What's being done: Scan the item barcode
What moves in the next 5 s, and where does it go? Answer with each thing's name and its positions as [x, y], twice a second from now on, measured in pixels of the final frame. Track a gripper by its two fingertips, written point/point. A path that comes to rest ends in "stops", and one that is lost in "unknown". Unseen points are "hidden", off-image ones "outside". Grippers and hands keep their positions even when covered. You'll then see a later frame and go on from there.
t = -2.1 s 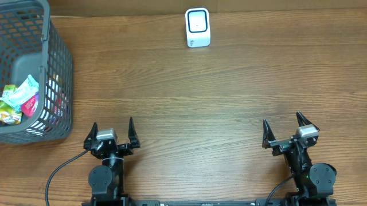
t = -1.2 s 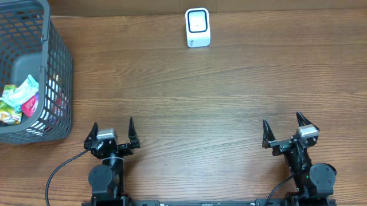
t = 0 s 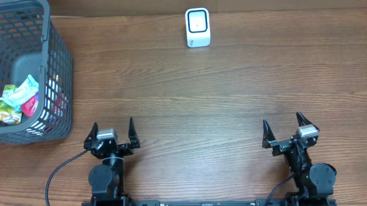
robot's left gripper: [99, 123]/[129, 119] [103, 121]/[133, 119] [100, 113]/[131, 112] [95, 79]/[129, 78] [91, 51]/[126, 48] [95, 43]/[129, 40] [88, 36]/[124, 39] [26, 53]/[66, 46] [16, 49]/[56, 40] stops
robot's right gripper: [265, 120]/[296, 113] [263, 121]/[294, 112] [265, 117]/[296, 108] [273, 93]/[307, 85] [272, 69]/[305, 65] [268, 66]/[299, 62] [267, 72]/[298, 69] stops

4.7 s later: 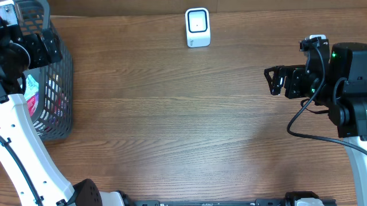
robot's left gripper: [17, 49]/[57, 39] [19, 44]/[58, 35] [22, 44]/[60, 35] [40, 50]/[73, 41] [41, 57]/[74, 48] outside/[32, 63] outside/[20, 78] [14, 107]/[34, 88] [26, 110]/[45, 93] [36, 104]/[54, 91] [53, 96]/[55, 95]

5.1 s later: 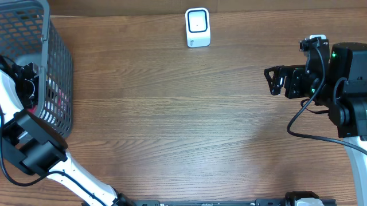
grey plastic basket: [31, 72] [34, 73] [39, 75] [47, 80] [55, 86] [60, 89] [60, 89] [60, 89] [58, 91] [53, 97] [43, 105]
white tube with gold cap: [48, 97] [28, 81] [33, 69] [75, 64] [117, 59] [142, 59] [144, 69] [145, 78] [139, 90] [121, 106] [105, 114]
purple and pink packet: [44, 106] [46, 106] [54, 107] [72, 109] [90, 111] [101, 112] [100, 112] [99, 113] [96, 116] [89, 123] [70, 136]
light teal packet: hidden hidden [34, 97] [49, 105] [63, 112] [72, 117] [72, 117] [72, 117] [69, 118] [63, 121] [48, 129]
green and yellow pouch: hidden hidden [19, 106] [35, 114] [51, 122] [60, 127] [60, 127] [60, 127] [58, 128] [51, 132] [36, 140]
robot's left gripper: [53, 96]/[53, 95] [16, 75]/[17, 75] [63, 45]/[63, 45] [85, 47]/[85, 47] [122, 33]/[122, 33] [146, 50]/[146, 49] [141, 68]/[142, 68] [140, 68]/[140, 67] [128, 81]/[129, 81] [109, 90]/[110, 90] [97, 98]/[98, 97]

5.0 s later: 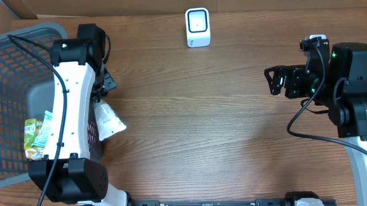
grey plastic basket: [43, 105] [43, 105] [43, 105] [43, 105] [43, 105] [42, 106] [40, 108] [38, 111] stops
white tube with gold cap: [105, 114] [131, 93] [146, 107] [154, 113] [156, 111] [157, 108] stops
purple and pink packet: [70, 136] [68, 137] [68, 137] [68, 137] [68, 137] [66, 139] [61, 142] [56, 146] stops
light teal packet: [48, 129] [48, 129] [48, 129] [48, 129] [48, 129] [46, 130] [41, 133] [36, 135] stops
green and yellow pouch: [36, 140] [36, 140] [36, 140] [36, 140] [36, 140] [33, 140] [28, 141] [23, 142] stops
robot's left gripper: [97, 98]/[98, 97] [135, 81]/[135, 81] [152, 95]/[152, 95] [149, 99]/[150, 99] [137, 108]/[151, 104] [117, 119]/[134, 114] [91, 130]/[107, 121] [83, 115]/[100, 106] [80, 89]/[99, 83] [49, 84]/[72, 72] [2, 144]/[15, 114]

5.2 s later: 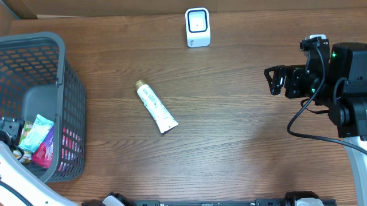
robot's left gripper: [7, 158]/[15, 129] [27, 172]/[33, 143] [27, 175]/[33, 143] [42, 167]/[49, 148] [44, 152]/[45, 151] [13, 118]/[14, 118] [42, 143]/[50, 126] [52, 153]/[61, 133] [32, 144]/[42, 123] [32, 165]/[43, 134] [47, 171]/[56, 142]

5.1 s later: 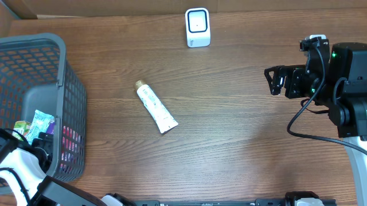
white tube with gold cap: [157, 108] [157, 108] [157, 108] [157, 108] [157, 108] [157, 108] [155, 108] [149, 109] stops
purple and pink packet: [56, 142] [55, 144] [41, 127] [33, 84] [93, 61] [164, 81] [180, 99] [174, 109] stops
robot's left gripper: [48, 171]/[57, 143] [55, 152]/[56, 151] [29, 137]/[29, 137] [6, 82]/[6, 82] [101, 59]/[101, 59] [165, 82]/[166, 82] [174, 105]/[175, 104] [150, 115]/[168, 108] [129, 92]/[151, 82] [34, 93]/[59, 67] [3, 136]/[17, 108]

